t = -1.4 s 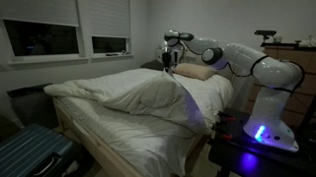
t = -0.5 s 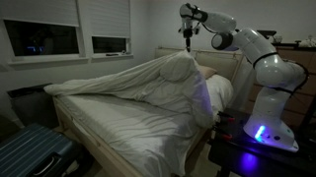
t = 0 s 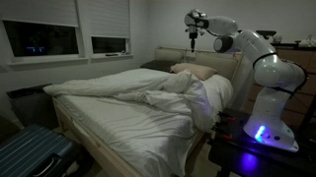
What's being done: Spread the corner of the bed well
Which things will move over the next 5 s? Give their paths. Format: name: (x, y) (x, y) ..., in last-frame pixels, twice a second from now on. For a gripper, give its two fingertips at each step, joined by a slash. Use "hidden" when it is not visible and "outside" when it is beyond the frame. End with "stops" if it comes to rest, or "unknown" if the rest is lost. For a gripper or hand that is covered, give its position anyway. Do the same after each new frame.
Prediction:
gripper: (193, 52)/(192, 52) (186, 51)/(185, 53) (177, 56)/(175, 56) (172, 64)/(168, 65) (172, 73)/(167, 74) (177, 78)/(170, 81) (179, 77)/(173, 83) (178, 78)/(173, 84) (176, 82)/(171, 88) (176, 82)/(171, 88) (175, 86)/(173, 89)

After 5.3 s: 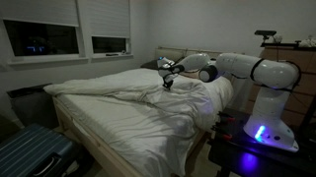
gripper: (170, 90)/(170, 90) (162, 88)/(162, 88) (153, 85)/(153, 85) (146, 86)/(146, 86) (143, 89)/(143, 89) (143, 91)/(143, 91) (149, 90)/(149, 90) (156, 88)/(157, 87) (152, 87)/(152, 86) (148, 88)/(149, 88) (149, 93)/(150, 92)

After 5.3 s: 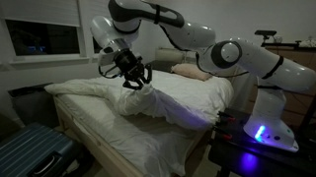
white duvet: (157, 94) (156, 96) (155, 98) (155, 99) (155, 101) (155, 104) (155, 108) (155, 110) stops
gripper: (151, 96)/(152, 96) (151, 102)/(152, 101) (154, 106)/(155, 105) (179, 123)/(180, 122) (197, 124)/(198, 122) (194, 120)/(194, 118) (172, 124)/(180, 108) (148, 121)/(166, 104) (137, 113)/(155, 103) (130, 105)/(143, 101) (125, 96)/(135, 97)

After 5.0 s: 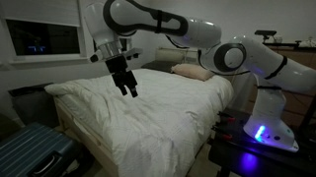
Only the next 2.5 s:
gripper: (125, 96)/(135, 97) (125, 88)/(132, 94) stops

